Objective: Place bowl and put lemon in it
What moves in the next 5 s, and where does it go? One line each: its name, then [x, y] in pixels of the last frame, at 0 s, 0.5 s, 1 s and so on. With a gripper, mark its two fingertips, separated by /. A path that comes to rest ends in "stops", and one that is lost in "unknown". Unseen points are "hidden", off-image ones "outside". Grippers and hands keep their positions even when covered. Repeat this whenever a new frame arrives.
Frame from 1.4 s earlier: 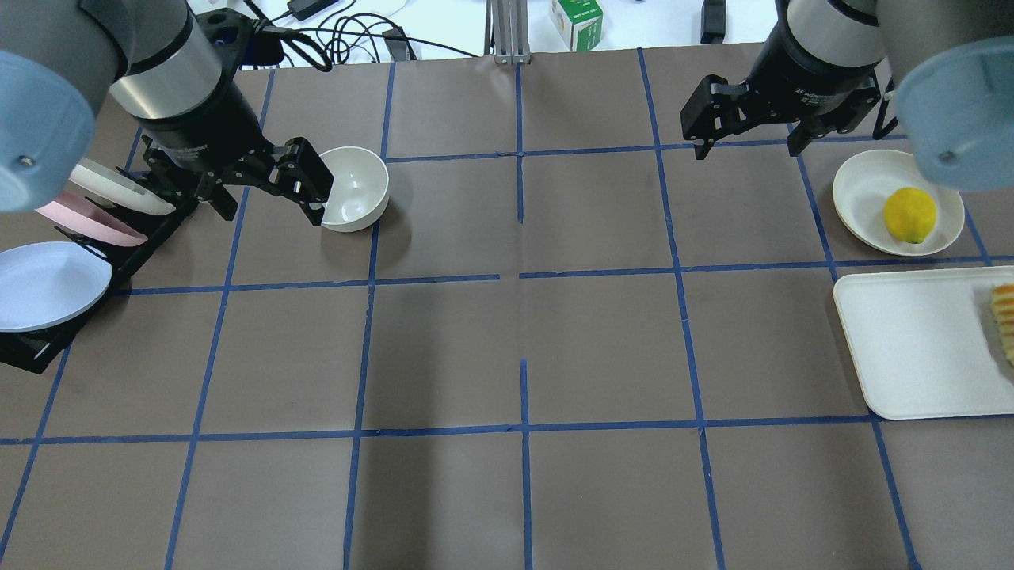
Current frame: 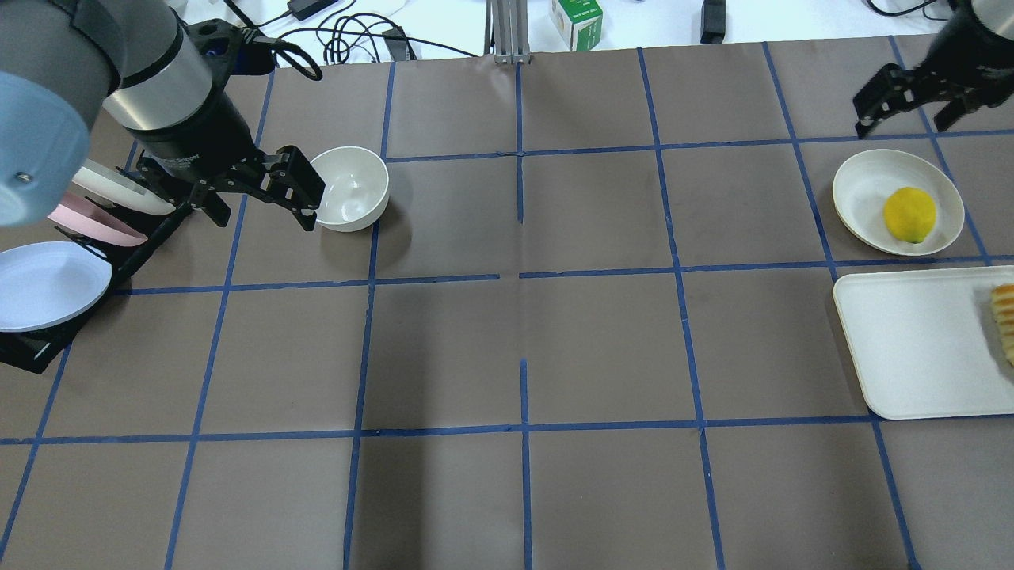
white bowl: [344, 188] [344, 188] [344, 188] [344, 188] [344, 188] [349, 181] [415, 183] [493, 197] [517, 238] [518, 256] [518, 256]
yellow lemon: [909, 215] [909, 215] [909, 215] [914, 214] [960, 186] [1002, 176] [915, 172] [794, 173] [735, 190] [729, 188] [656, 199]
robot's left gripper: [232, 215]/[309, 218] [199, 193]/[269, 189] [225, 183]/[282, 178] [263, 184]/[312, 181] [283, 194]/[326, 192] [313, 189]/[314, 188] [350, 177]/[350, 177] [450, 213]/[450, 213] [475, 255]/[475, 255] [476, 264]/[479, 263] [442, 242]/[482, 231]
robot's right gripper: [899, 149]/[968, 146] [895, 197]/[953, 193] [878, 214]/[932, 209] [885, 218]/[919, 215] [925, 185]/[964, 182] [984, 172]/outside [924, 170]/[977, 169] [758, 172]/[811, 174] [701, 189]/[752, 192] [694, 187]/[745, 191] [637, 192]/[684, 194]

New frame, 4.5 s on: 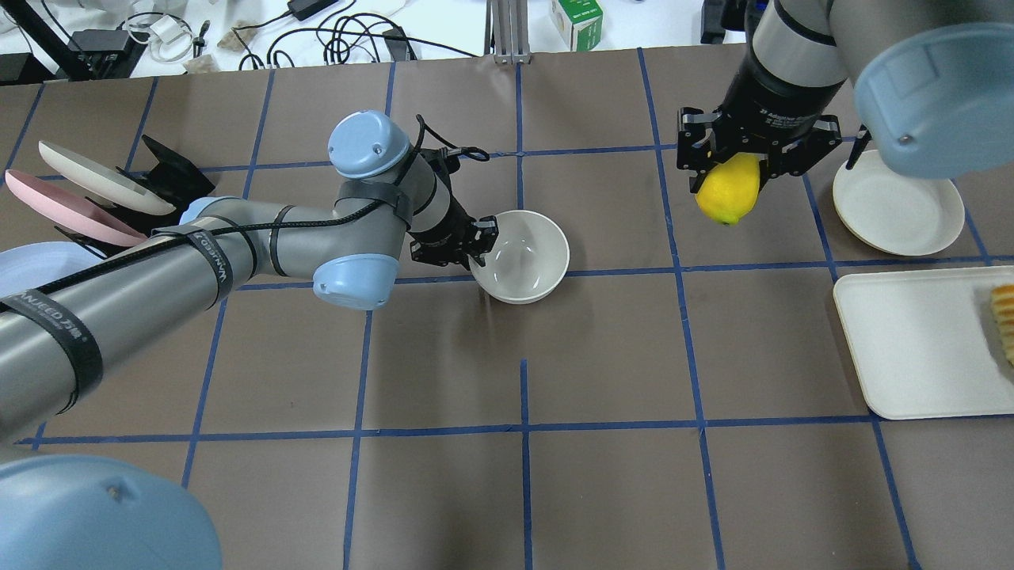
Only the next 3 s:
yellow lemon: [729, 188] [656, 199] [573, 230] [523, 258] [517, 263] stops
robot's left gripper: [476, 264]/[479, 263] [442, 242]/[482, 231] [334, 174]/[399, 168] [282, 163]/[355, 162] [266, 168]/[343, 167] [229, 174]/[307, 170] [220, 186]/[300, 181]
robot's right gripper: [694, 187]/[745, 191] [637, 192]/[684, 194] [543, 232]/[582, 233] [501, 258]/[536, 258] [497, 261]/[539, 260] [503, 216]/[566, 215] [609, 171]/[687, 176]

